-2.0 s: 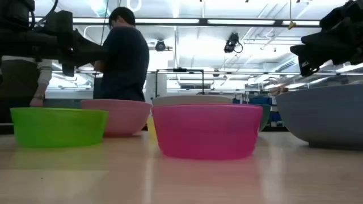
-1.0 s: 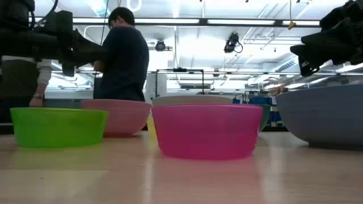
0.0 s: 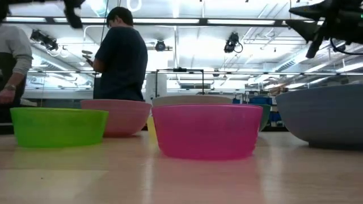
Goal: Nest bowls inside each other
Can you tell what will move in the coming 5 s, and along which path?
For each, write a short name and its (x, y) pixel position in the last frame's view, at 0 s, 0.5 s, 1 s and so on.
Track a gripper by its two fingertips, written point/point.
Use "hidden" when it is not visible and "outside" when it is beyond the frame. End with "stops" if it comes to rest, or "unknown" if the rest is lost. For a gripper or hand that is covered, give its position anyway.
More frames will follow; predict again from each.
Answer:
teal bowl: (243, 118) (243, 118) (243, 118) (243, 118) (243, 118) (243, 118) (243, 118) (243, 118) (243, 118) (234, 99) (224, 75)
robot's left gripper: outside (113, 18)/(117, 12) (138, 21)/(142, 15) (151, 4)/outside (142, 28)/(146, 21) (123, 51)/(130, 44) (107, 63)/(118, 55) (114, 60)/(124, 52) (114, 60)/(124, 52) (118, 58)/(128, 49) (124, 54)/(134, 44)
robot's right gripper: (289, 11)/(286, 20) outside/(267, 5) outside outside outside (232, 40)/(239, 43) (243, 75)/(251, 76) (243, 97)/(250, 97) (243, 113)/(249, 112) (243, 118)/(246, 118) (248, 106)/(248, 106)

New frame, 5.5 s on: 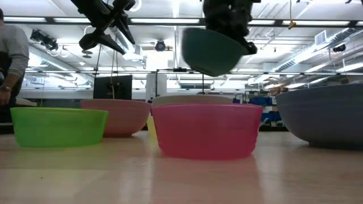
teal bowl: (213, 52) (197, 67) (193, 97) (193, 105) stops
grey-blue bowl: (337, 116) (337, 116) (337, 116) (337, 116) (336, 114) (335, 112) (333, 111) (332, 116) (330, 116) (297, 106) (227, 82)
robot's left gripper: (125, 53)/(135, 44) (133, 47)/(142, 36) (132, 48)/(141, 38) (113, 61)/(123, 54) (108, 63)/(119, 57) (108, 63)/(118, 57) (108, 63)/(119, 57) (108, 63)/(119, 57) (108, 63)/(119, 56) (110, 63)/(120, 55) (112, 62)/(122, 55)
robot's right gripper: (225, 64)/(225, 64) (210, 82)/(210, 82) (211, 84)/(216, 89) (235, 61)/(239, 65) (284, 57)/(286, 62) (329, 90)/(327, 93) (345, 116)/(343, 117) (302, 93)/(302, 93) (318, 114)/(318, 113) (318, 109)/(318, 109) (232, 65)/(232, 65)

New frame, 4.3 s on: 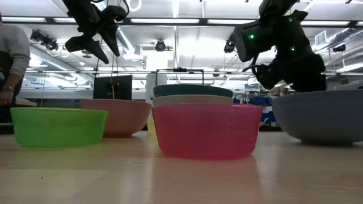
grey-blue bowl: (326, 116) (255, 92) (198, 76) (197, 87) (198, 91) stops
light pink bowl: (116, 117) (116, 117) (116, 117) (116, 117) (116, 117) (116, 117) (117, 117) (122, 110) (140, 73) (159, 45) (179, 44)
robot's left gripper: (109, 63)/(119, 56) (113, 62)/(123, 54) (115, 60)/(125, 53) (116, 60)/(126, 52) (105, 78)/(117, 74) (98, 97)/(110, 95) (100, 109)/(111, 108) (109, 113)/(110, 113) (111, 103)/(111, 102) (144, 43)/(145, 43) (155, 60)/(156, 60)
robot's right gripper: (320, 117)/(320, 117) (270, 65)/(270, 65) (211, 83)/(211, 83) (219, 77)/(223, 81) (229, 42)/(234, 46) (229, 41)/(234, 45) (228, 45)/(233, 48) (228, 45)/(233, 48) (228, 45)/(233, 48) (249, 46)/(254, 47) (263, 15)/(269, 18)

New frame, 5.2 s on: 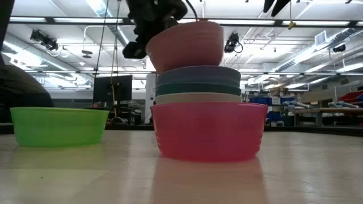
light pink bowl: (186, 49) (193, 77) (190, 71) (187, 74) (188, 78) (191, 78) stops
robot's left gripper: (165, 66)/(165, 65) (169, 67)/(173, 63) (167, 61)/(171, 56) (173, 38)/(177, 33) (168, 52)/(172, 47) (171, 48)/(175, 43) (169, 54)/(172, 49) (167, 73)/(171, 69) (174, 44)/(178, 39) outside outside
robot's right gripper: (265, 13)/(271, 16) (256, 27)/(261, 29) (240, 30)/(246, 33) (241, 30)/(246, 33) (241, 30)/(246, 33) (241, 30)/(246, 33) (241, 30)/(246, 33) (241, 30)/(246, 33) (235, 31)/(240, 33) (198, 66)/(203, 70) (188, 97)/(193, 100)

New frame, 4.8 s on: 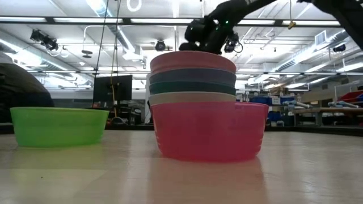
translucent yellow bowl: hidden hidden hidden hidden hidden (206, 32) (201, 52) hidden hidden hidden hidden
robot's left gripper: outside outside (149, 1)/outside (149, 1)/outside (117, 19)/(120, 16) (119, 34)/(122, 32) (106, 43)/(109, 40) (94, 56)/(97, 53) (80, 78)/(86, 76) (61, 101)/(65, 100) (57, 108)/(60, 108)
robot's right gripper: (187, 85)/(192, 89) (187, 101)/(193, 104) (189, 119)/(195, 121) (197, 127)/(199, 128) (205, 68)/(205, 68) (199, 14)/(199, 14) (195, 41)/(195, 46) (203, 10)/(206, 21) outside outside/(232, 3) outside/(229, 6)

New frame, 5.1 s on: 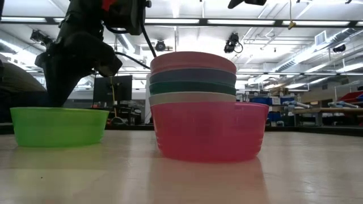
translucent green bowl: (60, 127) (60, 127) (53, 127) (129, 60) (177, 46) (185, 68) hidden hidden hidden hidden hidden
robot's left gripper: (55, 107)/(59, 107) (49, 115)/(56, 115) (47, 123)/(47, 123) (116, 41)/(116, 41) (158, 60)/(158, 60) (159, 63)/(166, 57) (164, 47)/(172, 38) (139, 10)/(143, 5) outside outside outside
robot's right gripper: outside/(229, 7) outside/(229, 9) outside/(229, 8) (239, 7)/(243, 15) outside/(258, 5) outside/(259, 5) outside/(260, 6) outside/(289, 3) (246, 52)/(262, 63) (249, 105)/(266, 113) (245, 129)/(249, 131)

